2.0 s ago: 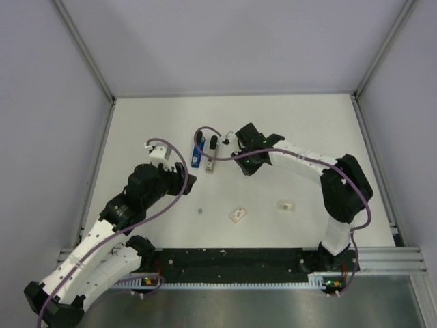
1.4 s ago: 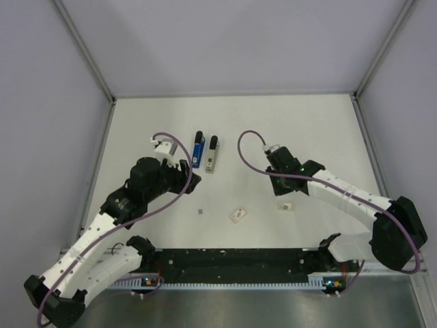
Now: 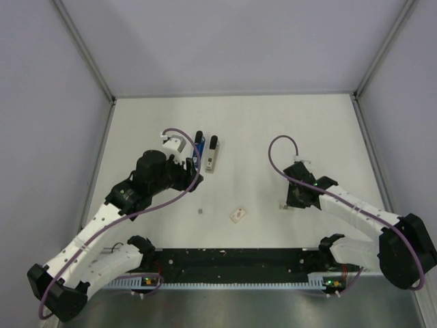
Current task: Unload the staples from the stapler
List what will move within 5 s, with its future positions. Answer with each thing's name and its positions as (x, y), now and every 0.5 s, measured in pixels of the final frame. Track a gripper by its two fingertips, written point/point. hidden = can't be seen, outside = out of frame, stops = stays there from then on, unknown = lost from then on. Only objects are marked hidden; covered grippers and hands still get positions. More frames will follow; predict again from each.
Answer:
robot's left gripper: (189, 174)/(202, 177) (189, 174)/(202, 177) (188, 173)/(202, 177) (182, 170)/(197, 173) (165, 165)/(181, 167) (150, 166)/(166, 167) (147, 167)/(163, 168) stops
robot's right gripper: (290, 203)/(292, 203) (287, 202)/(292, 203) (283, 200)/(289, 200) (253, 196)/(260, 194) (222, 197)/(229, 193) (202, 202)/(210, 199) (196, 209)/(205, 206) (194, 213)/(202, 210) (196, 211)/(201, 209) stops

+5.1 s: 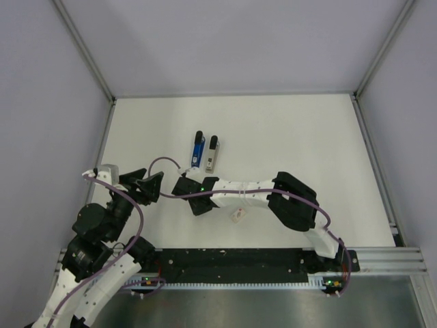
robot's left gripper: (146, 169)/(162, 171) (148, 168)/(164, 171) (152, 167)/(168, 169) (156, 166)/(173, 168) (156, 166)/(173, 167) (156, 166)/(172, 167) (156, 166)/(172, 167) (164, 167)/(179, 168) (194, 188)/(205, 188) (216, 214)/(219, 214) (224, 222)/(224, 222)
robot's right gripper: (199, 211)/(201, 210) (212, 211)/(214, 210) (250, 198)/(252, 198) (280, 199)/(282, 199) (288, 202)/(290, 202) (287, 204)/(289, 204) (286, 205)/(289, 206) (285, 202)/(292, 203) (288, 197)/(297, 198) (294, 201)/(302, 203) (297, 201)/(304, 203)

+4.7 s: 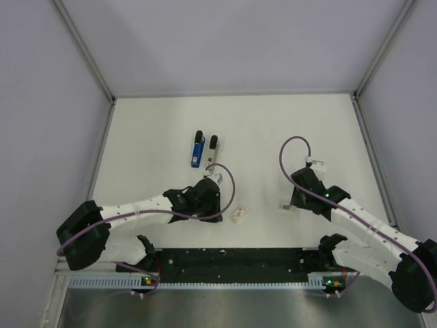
robot's left gripper: (221, 220)/(222, 220) (229, 218)/(229, 218) (235, 213)/(235, 213) (236, 208)/(236, 208) stops
robot's right gripper: (295, 199)/(303, 201) (299, 205)/(305, 207) (298, 208)/(304, 210) (293, 205)/(299, 207) (293, 199)/(300, 200) (289, 198)/(295, 199) (287, 199)/(291, 200) (289, 202)/(292, 203) (289, 204)/(291, 204) (290, 204)/(290, 204) (288, 212)/(288, 212)

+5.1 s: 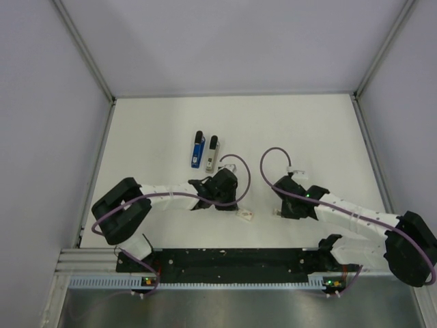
small staple box tray: (280, 213) (273, 213) (269, 213) (264, 213) (259, 213) (258, 213) stops
short gray staple strip: (279, 213) (272, 215) (270, 214) hidden hidden hidden hidden hidden hidden hidden hidden
robot's right gripper: (287, 213)/(287, 213) (280, 215)/(280, 215) (276, 212)/(276, 212) (271, 214)/(271, 214) (268, 214)/(268, 214) stops

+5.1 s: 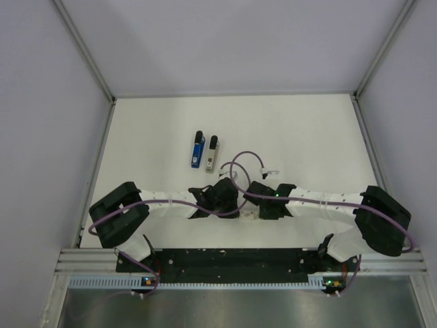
small staple box tray: (255, 215) (255, 215) (254, 215) (252, 215) (250, 214) (248, 213) (247, 212) (247, 211) (249, 210) (252, 210) (253, 212)
robot's right gripper: (268, 214)/(268, 214) (268, 213)/(268, 213) (266, 213)/(266, 213) (263, 214)/(263, 214) (261, 214)/(261, 214) (260, 215)/(260, 215) (258, 211)/(258, 211) (253, 210)/(254, 210) (255, 207)/(258, 207) (260, 212)/(265, 211) (268, 210)/(268, 210)

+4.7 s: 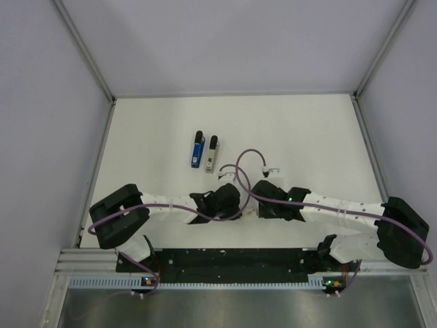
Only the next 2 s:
robot's right gripper: (261, 211)/(267, 210) (265, 210)/(265, 210) (258, 210)/(258, 210) (257, 211)/(257, 211) (261, 202)/(265, 202)

